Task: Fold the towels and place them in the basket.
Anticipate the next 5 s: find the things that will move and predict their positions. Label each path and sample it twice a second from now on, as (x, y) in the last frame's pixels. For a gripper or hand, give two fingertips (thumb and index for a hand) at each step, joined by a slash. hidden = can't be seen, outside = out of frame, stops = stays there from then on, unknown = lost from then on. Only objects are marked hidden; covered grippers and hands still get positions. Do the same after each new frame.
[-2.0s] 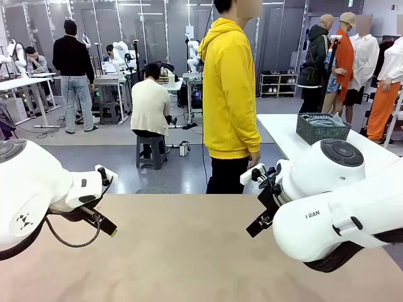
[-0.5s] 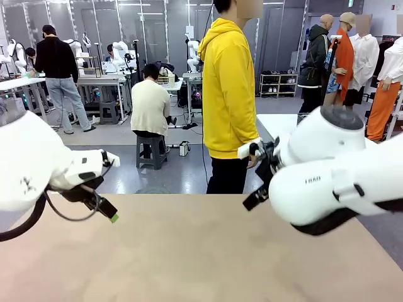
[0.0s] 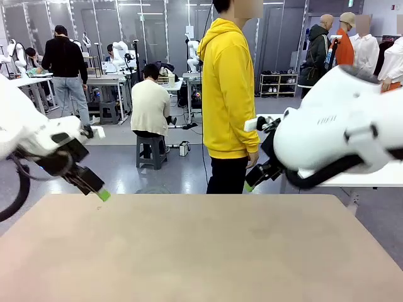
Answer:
dark gray plastic basket: hidden (323, 130) (323, 130) (323, 130) (323, 130) (318, 130) (306, 125) (304, 113) (307, 102) (311, 99) (313, 93)
blue-gray towel: hidden (324, 122) (324, 122) (324, 122) (324, 122) (319, 121) (306, 117) (304, 107) (305, 101) (302, 106) (289, 118)
hand on the left: (251, 164)/(246, 169) (251, 164)/(246, 169) (250, 165)/(245, 169) (250, 169)/(244, 173) (249, 175)/(243, 179) (253, 169)/(247, 174) (303, 123)/(302, 131) (310, 108)/(309, 115) (317, 92)/(317, 101) (318, 94)/(320, 101) (320, 91)/(324, 95)
hand on the right: outside outside outside outside (294, 115)/(303, 113) (288, 121)/(295, 119) (286, 113)/(291, 114) outside outside outside outside
robot's left gripper: (106, 197)/(90, 191) (12, 142)/(16, 160) outside outside stops
robot's right gripper: (272, 178)/(249, 187) (330, 166)/(317, 150) (402, 166)/(400, 139) outside stops

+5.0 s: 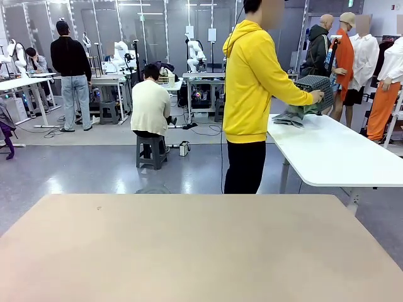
dark gray plastic basket: (313, 93) (315, 87) (322, 107) (331, 124) (350, 136) (368, 147) (379, 154) stops
green towel with loop: (302, 109) (298, 118) (298, 118) (298, 118) (298, 119) (297, 120) (298, 120) (300, 119) (302, 115) (304, 112) (322, 107)
green towel: (300, 111) (298, 116) stops
hand on the left: (320, 91)/(324, 95) (321, 83)/(326, 87) (317, 108)/(323, 116) (313, 129)/(320, 140) (306, 136)/(311, 145) (298, 142)/(301, 150) (283, 153)/(282, 158) (254, 169)/(246, 172) (265, 164)/(259, 168) (276, 158)/(271, 164) (296, 126)/(295, 133)
hand on the right: outside (295, 82)/(303, 80) (303, 99)/(312, 98) (312, 114)/(321, 114) (322, 123)/(331, 121) (332, 131)/(341, 129) (323, 135)/(332, 133) (286, 131)/(295, 130) (297, 113)/(305, 112) (308, 95)/(315, 94) (307, 78)/(314, 75)

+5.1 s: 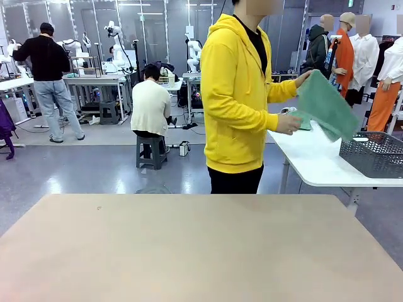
green towel with loop: (326, 106) (255, 146) (229, 158) (207, 156) (191, 175) (189, 185) (188, 226) (193, 247) stops
hand on the left: (300, 119)/(300, 126) (270, 108)/(276, 115) (213, 130)/(213, 143) (181, 129)/(183, 138) (152, 142)/(154, 158) (141, 141)/(140, 157) (143, 165)/(141, 180) (162, 199)/(161, 212) (182, 186)/(180, 198) (202, 173)/(198, 183) (221, 166)/(217, 175)
hand on the right: (307, 75)/(313, 71) (268, 104)/(272, 111) (243, 123)/(241, 130) (235, 129)/(231, 138) (229, 140)/(224, 149) (240, 142)/(237, 155) (240, 166)/(239, 178) (238, 198)/(237, 208) (241, 181)/(241, 190) (243, 165)/(244, 171) (252, 148)/(255, 152)
robot's right gripper: outside outside outside outside outside outside outside outside outside outside (375, 193)/(387, 199)

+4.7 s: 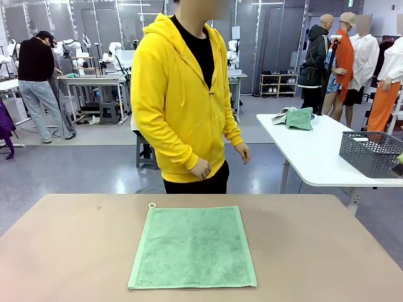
green towel: (299, 119) (299, 119) (299, 119) (299, 119) (299, 119) (298, 119) (300, 117) (306, 113) (297, 120) (289, 129) (302, 125)
hand on the left: (210, 168)/(206, 177) (229, 165)/(225, 173) (249, 162)/(244, 169) (264, 159)/(259, 164) (263, 153)/(258, 158) (262, 147)/(257, 152) (271, 136)/(267, 141) (292, 117)/(292, 124) (302, 103)/(302, 112) (302, 110)/(300, 118) (310, 109)/(308, 117)
hand on the right: (244, 158)/(246, 164) (258, 141)/(262, 145) (273, 125)/(278, 126) (286, 112)/(292, 111) (292, 114)/(298, 114) (297, 117)/(303, 116) (301, 113)/(307, 112) (302, 99)/(309, 98) (294, 96)/(301, 96) outside outside
robot's left gripper: outside outside outside outside (60, 271)/(85, 235) (101, 277)/(117, 240) (103, 276)/(120, 240) (115, 295)/(128, 261) outside/(134, 273) outside/(138, 274) outside/(137, 275)
robot's right gripper: (394, 172)/(399, 159) (366, 211)/(380, 225) (362, 222)/(375, 240) (351, 221)/(367, 241) (289, 227)/(310, 257) (265, 246)/(286, 281) (264, 246)/(285, 281) (249, 262)/(266, 296) (246, 269)/(257, 301) (245, 272)/outside (253, 277)/outside

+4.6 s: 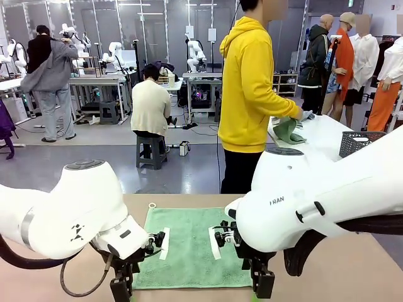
green towel with loop: (193, 247) (193, 247) (193, 247) (193, 247) (193, 247) (192, 247) (192, 247) (192, 251) (192, 254) stops
green towel: (288, 130) (305, 123) (321, 117) (318, 122) (304, 133) (300, 135) (296, 137) hidden hidden hidden hidden
hand on the left: (302, 112)/(299, 120) (312, 109)/(311, 117) (323, 105)/(322, 114) (321, 107)/(320, 116) (312, 113)/(311, 121) (310, 118)/(309, 126) (309, 124)/(306, 132) outside outside outside outside
hand on the right: outside outside (298, 95)/(305, 95) (294, 97)/(301, 97) (288, 101)/(295, 101) outside outside outside outside outside outside
robot's left gripper: outside/(139, 274) outside/(136, 275) outside/(135, 275) outside/(136, 284) (133, 295)/(136, 283) (135, 288)/(135, 286) (134, 287)/(134, 285) (125, 278)/(126, 276) (129, 258)/(130, 256) (145, 245)/(146, 243) (146, 244)/(146, 242)
robot's right gripper: (245, 272)/outside (253, 277)/outside (251, 272)/(255, 301) (250, 277)/(253, 297) (251, 279)/(252, 291) (251, 283)/(251, 285) (251, 276)/(252, 278) (258, 269)/(258, 271) (252, 257)/(253, 259) (240, 248)/(240, 249) (239, 245)/(240, 247)

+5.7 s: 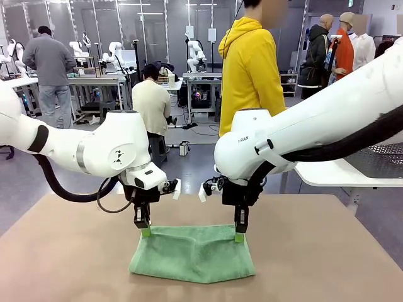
green towel with loop: (193, 254) (192, 248) stops
green towel: hidden hidden hidden (327, 153) (331, 164) (331, 164) (331, 164) (331, 164) hidden hidden hidden
blue-gray towel: hidden hidden hidden (298, 118) hidden (298, 118) (298, 118) (298, 118) (302, 114) (305, 110) (309, 107)
beige towel: hidden hidden hidden hidden hidden (283, 118) (283, 118) (283, 118) (290, 118) (296, 117) (301, 116)
hand on the left: outside outside outside outside (330, 163)/(332, 172) outside outside outside outside outside (305, 108)/(305, 116)
hand on the right: outside outside outside outside outside (291, 116)/(298, 114) (292, 117)/(300, 115) (293, 116)/(300, 115) (296, 109)/(303, 106) (298, 101)/(305, 97) (300, 94)/(307, 89)
robot's left gripper: (147, 235)/(148, 233) (145, 231)/(145, 230) (140, 229)/(140, 228) (143, 226)/(143, 225) (144, 228)/(145, 227) (144, 228)/(146, 220) (143, 227)/(146, 215) (143, 225)/(147, 207) (138, 225)/(139, 207) (109, 232)/(96, 215) (87, 240)/(70, 224)
robot's right gripper: (239, 240)/(239, 242) (240, 233)/(239, 235) (242, 231)/(242, 232) (242, 229)/(242, 230) (242, 228)/(242, 230) (240, 223)/(239, 230) (241, 214)/(239, 230) (241, 212)/(238, 228) (248, 209)/(242, 224) (263, 220)/(244, 233) (263, 230)/(237, 236)

